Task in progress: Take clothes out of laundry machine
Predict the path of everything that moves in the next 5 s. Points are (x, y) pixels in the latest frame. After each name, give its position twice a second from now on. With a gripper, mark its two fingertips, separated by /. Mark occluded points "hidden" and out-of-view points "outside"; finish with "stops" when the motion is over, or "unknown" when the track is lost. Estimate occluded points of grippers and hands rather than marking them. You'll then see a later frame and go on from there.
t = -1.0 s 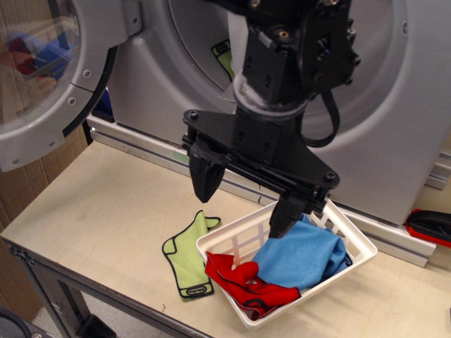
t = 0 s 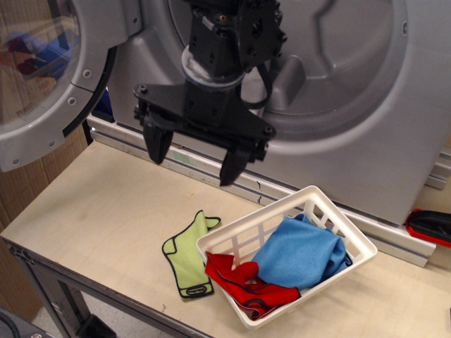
light grey cloth: (248, 81) (248, 81) (248, 81) (248, 84) (247, 88) (248, 100) (248, 112) (256, 128) (296, 162) (327, 233) (314, 301)
green sock with black trim: hidden (228, 62) (228, 62) (228, 62) (228, 62) (225, 72) (223, 82) (228, 94) (261, 114) (294, 176) (276, 248)
black robot gripper: (158, 163)/(225, 185) (161, 111)/(224, 126) (181, 65)/(239, 77) (193, 69)/(247, 78) (211, 70)/(263, 75) (216, 78)/(259, 85) (222, 87)/(255, 94) (234, 97)/(257, 105) (272, 120)/(283, 123) (306, 187)/(318, 190) (288, 256)/(302, 258)

